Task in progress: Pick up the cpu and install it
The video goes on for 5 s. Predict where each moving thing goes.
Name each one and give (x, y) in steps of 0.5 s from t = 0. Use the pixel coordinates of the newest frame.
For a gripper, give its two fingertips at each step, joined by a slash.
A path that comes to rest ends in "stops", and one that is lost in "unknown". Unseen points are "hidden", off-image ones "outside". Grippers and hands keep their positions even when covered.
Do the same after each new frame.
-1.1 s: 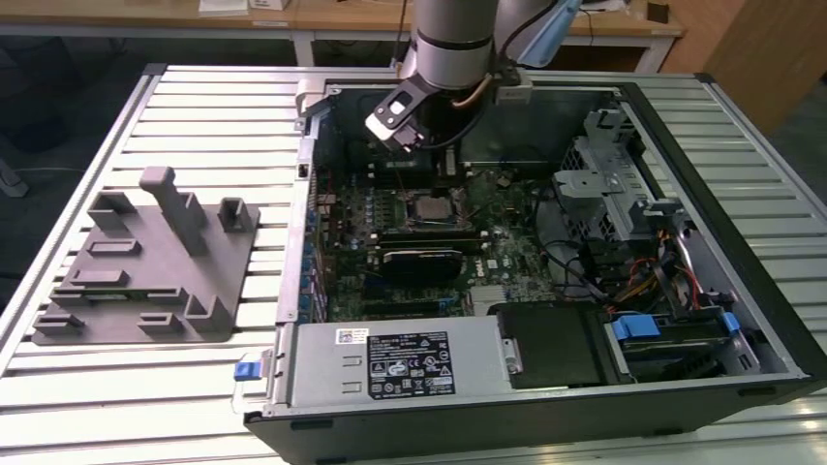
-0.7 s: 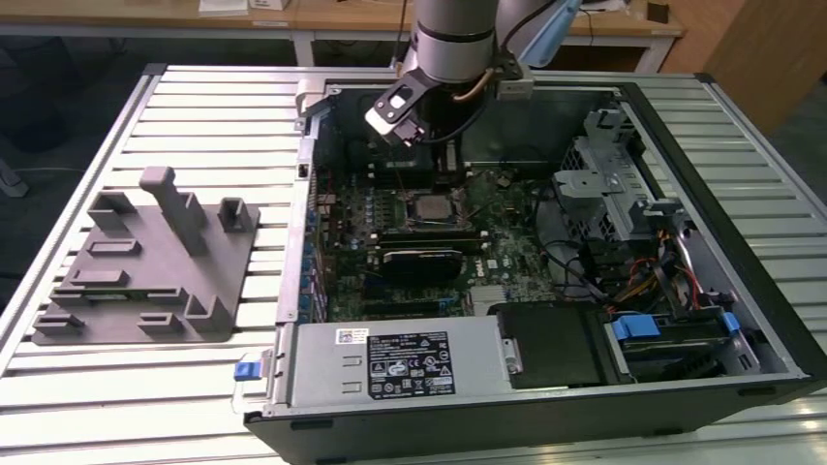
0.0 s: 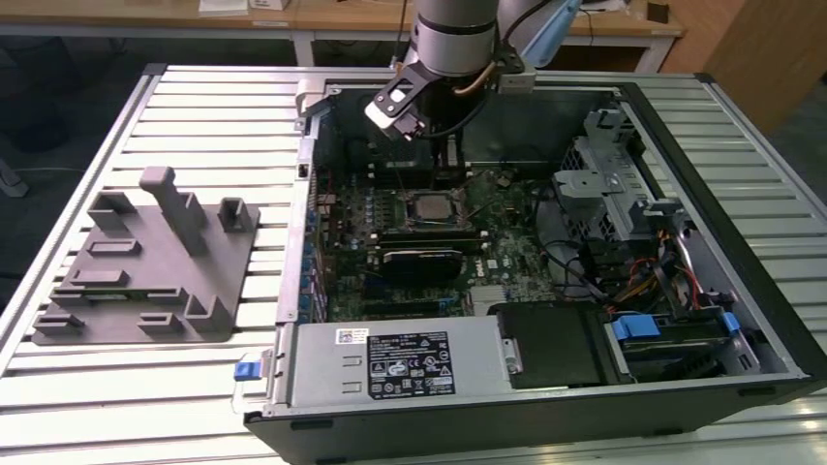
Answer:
gripper: (440, 187)/(440, 187) (440, 187)/(440, 187) (440, 186)/(440, 186) (440, 185)/(440, 184) (440, 183)/(440, 183) (441, 181)/(441, 181) (441, 177)/(441, 177) (442, 174)/(442, 173) (442, 174)/(442, 173) (449, 174)/(449, 173) (458, 173)/(458, 173)

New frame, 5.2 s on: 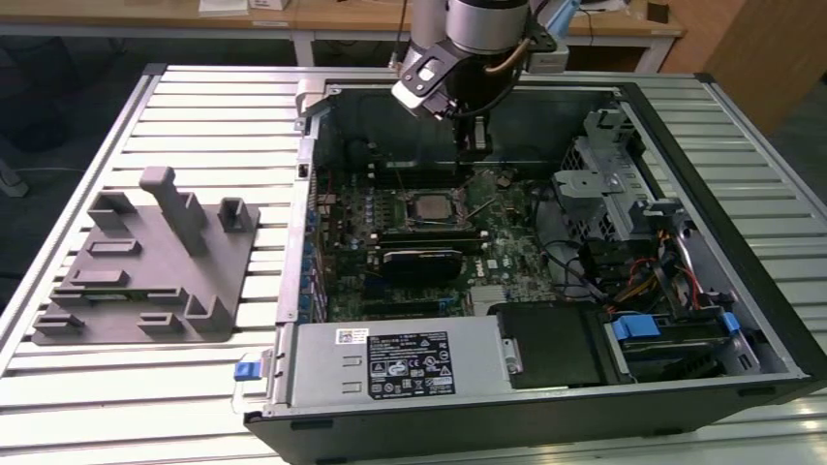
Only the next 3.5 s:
gripper: (462, 173)/(462, 173) (473, 173)/(473, 173) (484, 173)/(484, 173) (495, 173)/(494, 173) (503, 173)/(503, 173) (509, 174)/(509, 174) (509, 179)/(509, 178) (509, 183)/(508, 182)

